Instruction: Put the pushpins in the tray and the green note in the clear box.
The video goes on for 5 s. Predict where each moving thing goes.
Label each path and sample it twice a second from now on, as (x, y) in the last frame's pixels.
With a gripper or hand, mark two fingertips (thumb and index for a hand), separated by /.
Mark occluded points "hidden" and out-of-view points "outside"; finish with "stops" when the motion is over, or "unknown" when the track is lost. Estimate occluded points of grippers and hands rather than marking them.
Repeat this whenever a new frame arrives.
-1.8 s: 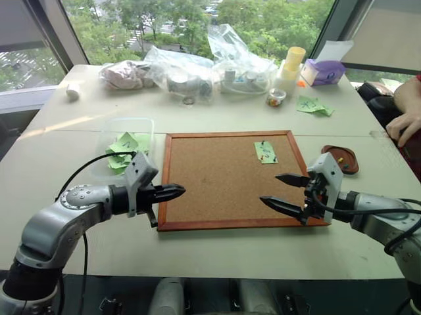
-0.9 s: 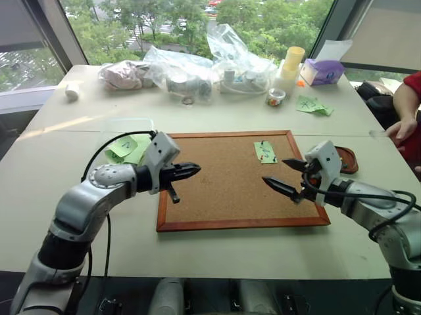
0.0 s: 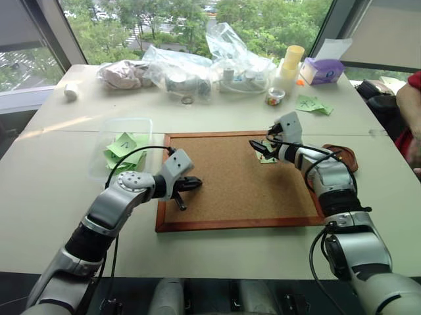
dark blue pushpin: (261, 142) (261, 142) hidden hidden hidden hidden hidden hidden hidden (342, 159) hidden
blue pushpin: (273, 158) hidden hidden (273, 159) (274, 159) (274, 159) (274, 159) (274, 159) (274, 159) (279, 152) hidden
right gripper: (249, 141)/(270, 132) (259, 140)/(263, 140) (291, 146)/(295, 145) (324, 151)/(327, 150) (330, 150)/(345, 149) (326, 151)/(347, 146) (294, 144)/(318, 139) (282, 147)/(300, 144) (277, 153)/(287, 151) (278, 152)/(281, 151) (314, 146)/(316, 145)
human hand: outside (390, 138)/(401, 156) (393, 141)/(402, 158) (395, 143)/(403, 159) (389, 136)/(400, 150) (385, 131)/(397, 144) (378, 120)/(388, 135) (377, 120)/(386, 133) (379, 121)/(386, 134) (380, 123)/(387, 135) (381, 123)/(390, 137)

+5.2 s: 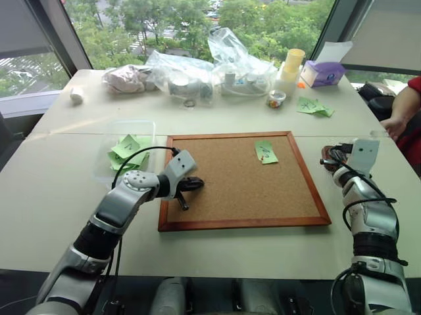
green paper note: (266, 152) (266, 152) (266, 152) (266, 152) (265, 152) (272, 127) (270, 121) (267, 119) (263, 124) (257, 132) (250, 159)
orange pushpin: (262, 158) (262, 158) (262, 158) (262, 158) (261, 158) (269, 135) (267, 130) (266, 130) (267, 125) (270, 118) hidden
left gripper: (205, 184)/(203, 182) (205, 184)/(203, 182) (205, 184)/(203, 182) (205, 184)/(203, 182) (203, 184)/(202, 182) (204, 184)/(203, 182) (231, 159)/(230, 157) (274, 118)/(272, 117) (269, 122)/(268, 121) (261, 128)/(259, 126) (259, 157)/(258, 155)
right gripper: (331, 151)/(334, 150) (328, 155)/(345, 150) (295, 156)/(314, 150) (254, 161)/(274, 153) (259, 157)/(262, 156) (267, 133)/(270, 133) (265, 130)/(268, 128) (263, 129)/(266, 127) (265, 124)/(268, 122) (268, 117)/(271, 115) (347, 130)/(351, 128)

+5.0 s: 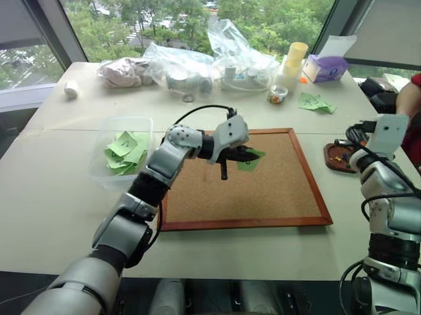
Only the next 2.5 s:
green paper note: (250, 159) (259, 161) (253, 159) (186, 108) (132, 145) (121, 153)
left gripper: (259, 157)/(258, 155) (268, 157)/(266, 156) (262, 157)/(261, 155) (189, 103)/(188, 101) (140, 136)/(128, 133) (110, 131)/(82, 133)
right gripper: (347, 130)/(351, 128) (342, 152)/(345, 150) (333, 150)/(353, 147) (280, 122)/(307, 110) (239, 166)/(254, 144) (239, 170)/(253, 147)

